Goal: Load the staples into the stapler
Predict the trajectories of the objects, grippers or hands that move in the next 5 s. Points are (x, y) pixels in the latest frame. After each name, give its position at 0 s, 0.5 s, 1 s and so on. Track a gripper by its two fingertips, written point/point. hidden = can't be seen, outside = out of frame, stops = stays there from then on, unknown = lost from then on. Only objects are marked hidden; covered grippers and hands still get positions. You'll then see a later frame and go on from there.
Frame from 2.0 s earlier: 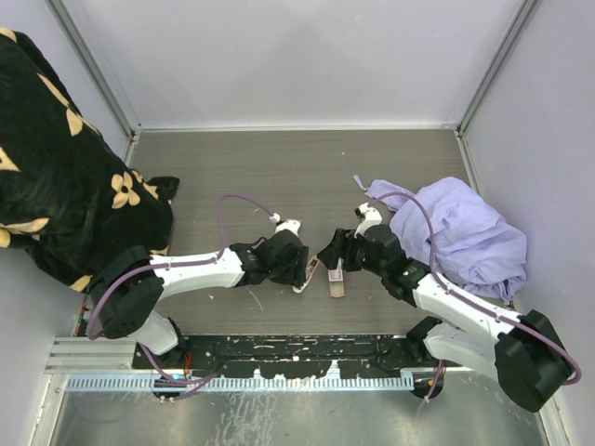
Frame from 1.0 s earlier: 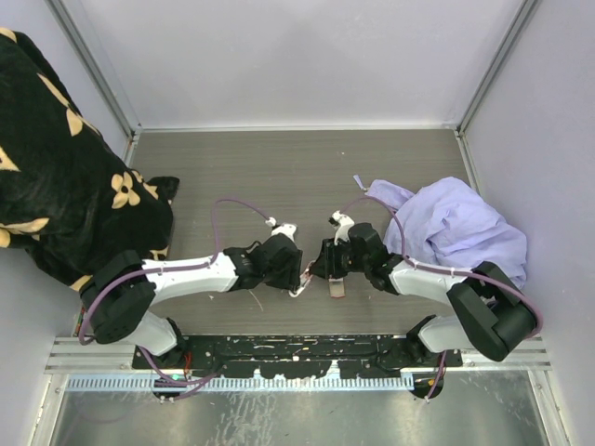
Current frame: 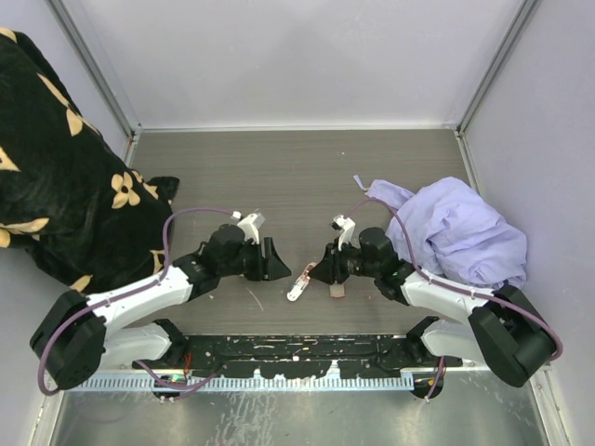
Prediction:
small pink and white stapler: (301, 282) (299, 280) (299, 281) (299, 282) (299, 282) (301, 281) (304, 276) (306, 275) stops
short silver staple strip: hidden hidden hidden hidden hidden (284, 283) hidden hidden hidden (271, 279) (271, 279)
robot's left gripper: (278, 272)/(291, 272) (278, 281)/(287, 281) (282, 287)/(289, 287) (286, 285)/(290, 286) (288, 286)/(289, 286) (283, 276)/(284, 276) (270, 272)/(272, 273) (273, 274)/(275, 276) (272, 274)/(286, 283) (242, 257)/(263, 262) (218, 244)/(244, 243)
robot's right gripper: (309, 273)/(312, 270) (307, 272)/(310, 269) (306, 273)/(309, 270) (306, 273)/(309, 270) (306, 274)/(309, 270) (308, 273)/(312, 270) (311, 268)/(316, 266) (312, 265)/(317, 263) (315, 264)/(320, 263) (310, 263)/(325, 258) (306, 243)/(325, 235)

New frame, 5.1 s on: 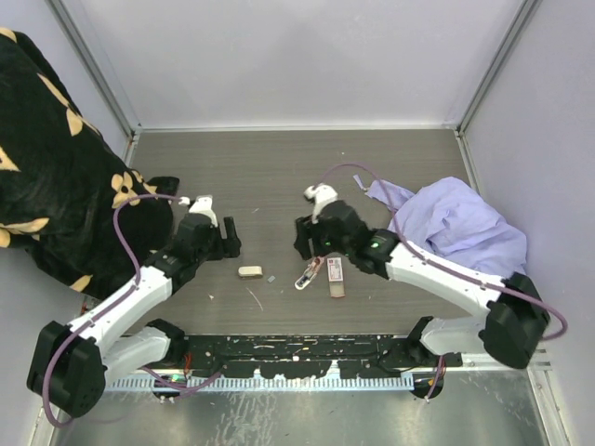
robot's left gripper: (213, 244)/(240, 242) (196, 242)/(224, 237) stops
robot's right gripper: (296, 245)/(315, 236) (270, 275)/(283, 265) (266, 280)/(277, 269) (267, 279)/(275, 272) (267, 279)/(273, 274) (273, 266)/(278, 261) (291, 271)/(297, 266) (297, 277)/(303, 272) stops

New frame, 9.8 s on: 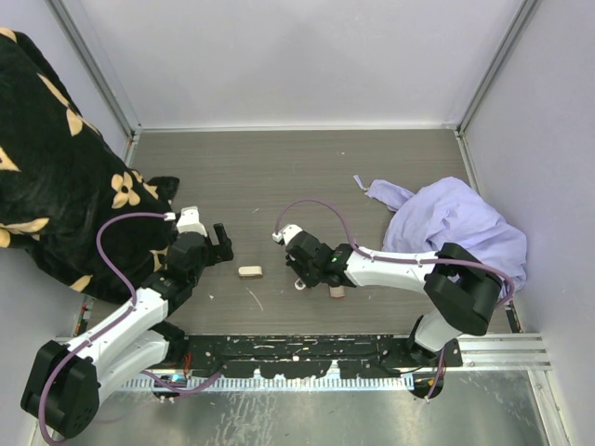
small pink and white stapler: (310, 272) (310, 272) (310, 272) (309, 273) (308, 274) (307, 277) (305, 279) (295, 284) (285, 289) stops
robot's left gripper: (198, 245)/(229, 240) (203, 243)/(232, 239) (255, 255)/(273, 261) (286, 282)/(295, 286) (290, 278)/(298, 281) (284, 275)/(294, 278) (262, 264)/(286, 268) (248, 254)/(273, 253) (264, 276)/(281, 276) (251, 278)/(272, 275) (250, 276)/(270, 271)
robot's right gripper: (304, 276)/(306, 274) (298, 257)/(310, 248) (314, 254)/(332, 248) (309, 259)/(325, 253) (307, 266)/(318, 260) (302, 276)/(315, 267) (307, 266)/(322, 260) (286, 294)/(299, 286) (287, 287)/(302, 278) (291, 297)/(301, 283) (286, 295)/(292, 284)

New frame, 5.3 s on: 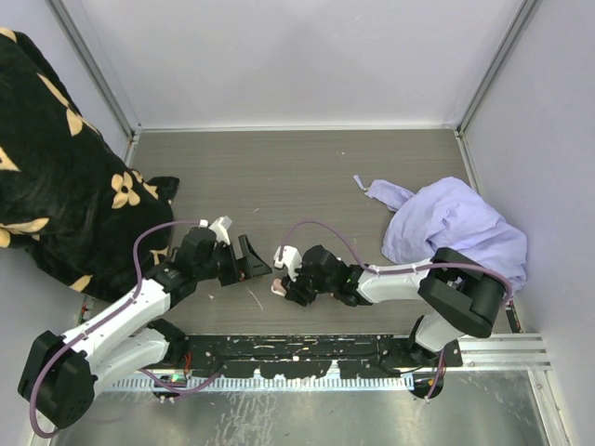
small pink and white stapler: (282, 289) (278, 286) (276, 283) (275, 283) (275, 283) (276, 282) (277, 282) (277, 282) (270, 284) (263, 285) (255, 287)
robot's left gripper: (250, 276)/(270, 269) (258, 280)/(274, 267) (263, 285)/(277, 272) (269, 281)/(274, 276) (269, 282)/(273, 277) (269, 281)/(273, 276) (270, 278)/(274, 273) (270, 280)/(274, 275) (263, 282)/(274, 272) (216, 266)/(235, 252) (195, 259)/(220, 247)
robot's right gripper: (286, 296)/(290, 287) (281, 291)/(285, 281) (281, 290)/(284, 280) (280, 292)/(283, 281) (279, 292)/(283, 282) (275, 297)/(282, 278) (280, 277)/(294, 252) (279, 295)/(287, 276) (279, 290)/(282, 280) (279, 294)/(282, 285) (256, 294)/(258, 284)

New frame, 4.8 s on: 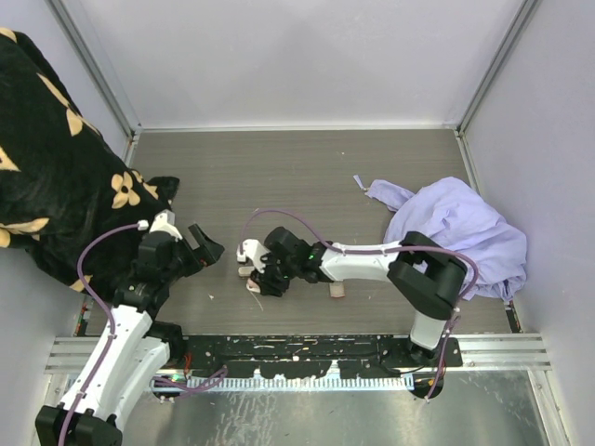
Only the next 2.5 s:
robot's left gripper: (198, 259)/(222, 247) (193, 258)/(219, 247) (192, 258)/(219, 247) (189, 255)/(217, 244) (170, 230)/(197, 216) (159, 231)/(188, 218)
robot's right gripper: (262, 293)/(264, 283) (257, 295)/(258, 285) (268, 294)/(269, 284) (274, 292)/(282, 261) (356, 215)/(386, 213) (404, 224)/(434, 234)

